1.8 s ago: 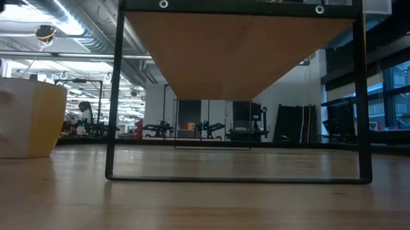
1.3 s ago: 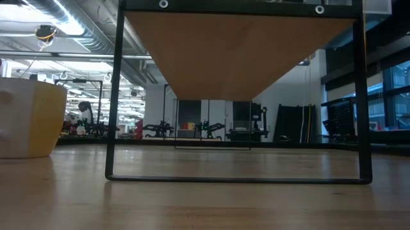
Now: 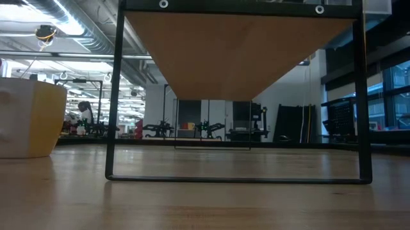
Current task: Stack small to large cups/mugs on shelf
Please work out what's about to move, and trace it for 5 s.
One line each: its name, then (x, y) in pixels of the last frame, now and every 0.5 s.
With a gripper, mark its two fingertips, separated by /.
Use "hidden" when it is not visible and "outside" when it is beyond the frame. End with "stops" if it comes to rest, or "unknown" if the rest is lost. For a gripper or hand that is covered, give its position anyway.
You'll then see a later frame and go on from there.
black robot gripper: outside outside outside outside outside outside outside outside (7, 60)/(3, 54) (12, 63)/(4, 59) (14, 52)/(3, 47)

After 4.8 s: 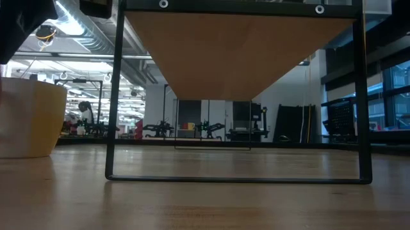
orange faceted mug: (0, 89) (11, 104) (15, 107) (15, 107) (15, 107) (15, 107) (10, 100) (12, 79) (38, 47) (112, 5) hidden
black robot gripper: (3, 64)/(0, 59) (31, 34)/(6, 30) (31, 24)/(13, 15) outside outside outside outside outside outside outside outside

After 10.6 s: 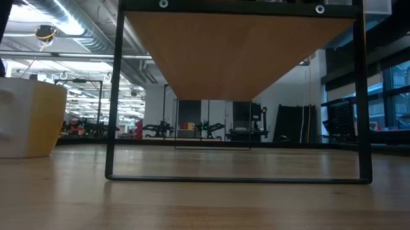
black robot gripper: outside outside outside outside outside outside outside outside outside (1, 91)/(0, 91) (2, 98)/(0, 99)

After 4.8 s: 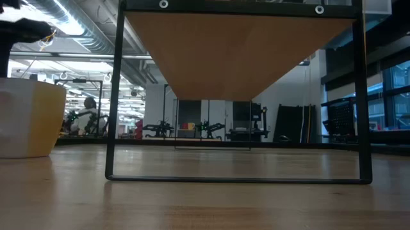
yellow and white faceted mug: (27, 118) (29, 115) (31, 114) (18, 87) (12, 82) (12, 75) (6, 70) (10, 87) (15, 101) (18, 107) (19, 108)

